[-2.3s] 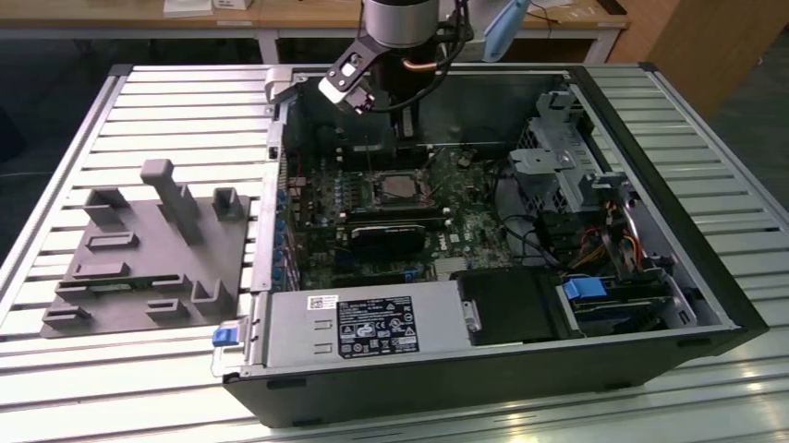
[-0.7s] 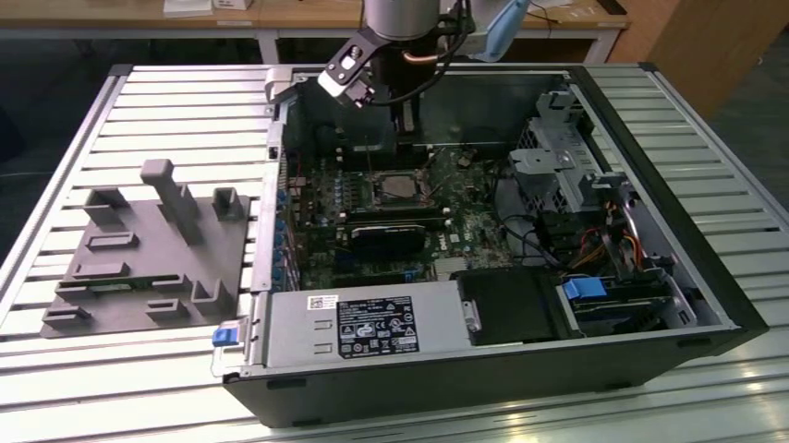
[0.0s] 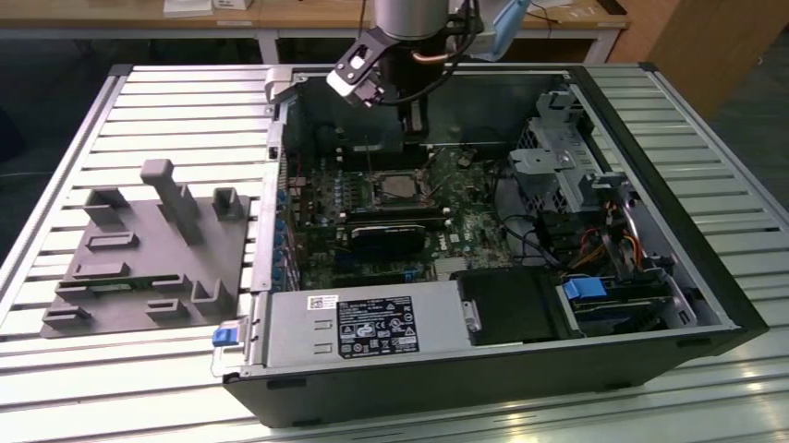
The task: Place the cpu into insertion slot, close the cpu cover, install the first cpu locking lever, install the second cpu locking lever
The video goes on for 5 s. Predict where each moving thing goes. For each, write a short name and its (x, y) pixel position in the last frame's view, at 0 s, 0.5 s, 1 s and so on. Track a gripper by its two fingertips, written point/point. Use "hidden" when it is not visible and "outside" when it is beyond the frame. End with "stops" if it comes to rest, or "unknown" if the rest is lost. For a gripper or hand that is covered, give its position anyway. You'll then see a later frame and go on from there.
gripper: (411, 159)/(411, 159) (422, 159)/(422, 159) (434, 158)/(434, 158) (445, 158)/(445, 158) (456, 157)/(456, 157) (460, 158)/(460, 158) (462, 160)/(462, 160) (462, 163)/(462, 163) (462, 166)/(462, 166) stops

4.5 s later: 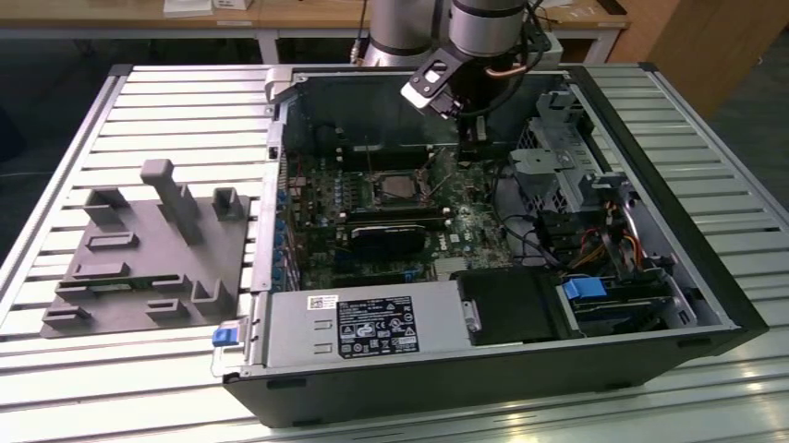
metal cpu cover: (433, 174) (430, 173) (428, 172) (427, 171) (426, 171) (422, 170) (414, 174) (401, 185) stops
gripper: (462, 166)/(462, 166) (457, 167)/(457, 167) (448, 167)/(448, 167) (447, 167)/(447, 167) (446, 167)/(446, 167) (440, 168)/(440, 168) (433, 168)/(433, 168) (430, 168)/(430, 168) (426, 169)/(426, 169) (420, 170)/(420, 170) (413, 172)/(413, 172)

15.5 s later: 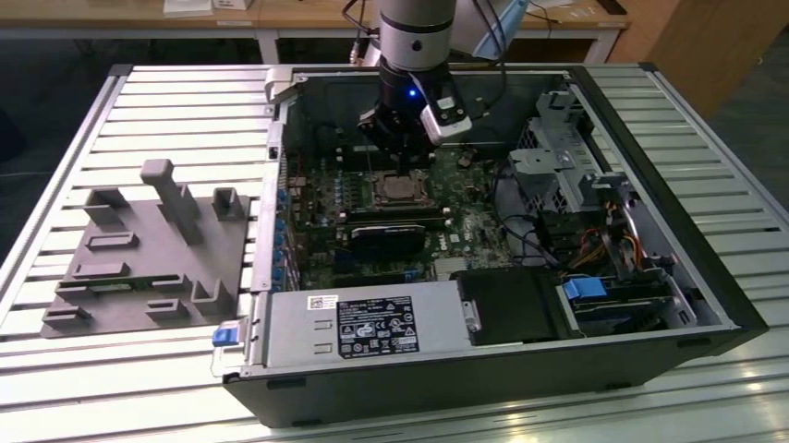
gripper: (404, 178)/(403, 178) (403, 178)/(403, 178) (403, 178)/(403, 178) (402, 178)/(402, 178) (395, 178)/(395, 178) (384, 179)/(384, 179) (373, 179)/(373, 179) (366, 179)/(366, 179) (366, 176)/(365, 176) (364, 170)/(364, 169) (360, 166)/(360, 166)

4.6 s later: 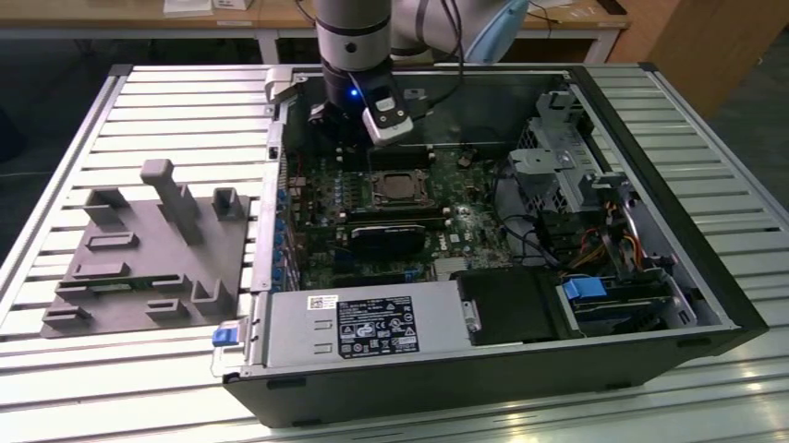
metal cpu locking lever: (369, 162) (369, 162) (369, 162) (369, 162) (369, 162) (369, 162) (371, 162) (382, 164) (390, 165) stops
gripper: (364, 168)/(364, 168) (359, 165)/(359, 165) (358, 161)/(358, 161) (358, 158)/(358, 158) (358, 154)/(358, 154) (360, 154)/(360, 154) (365, 154)/(365, 154) (373, 153)/(373, 153) (381, 153)/(381, 153) (389, 153)/(389, 153) (390, 153)/(390, 153)

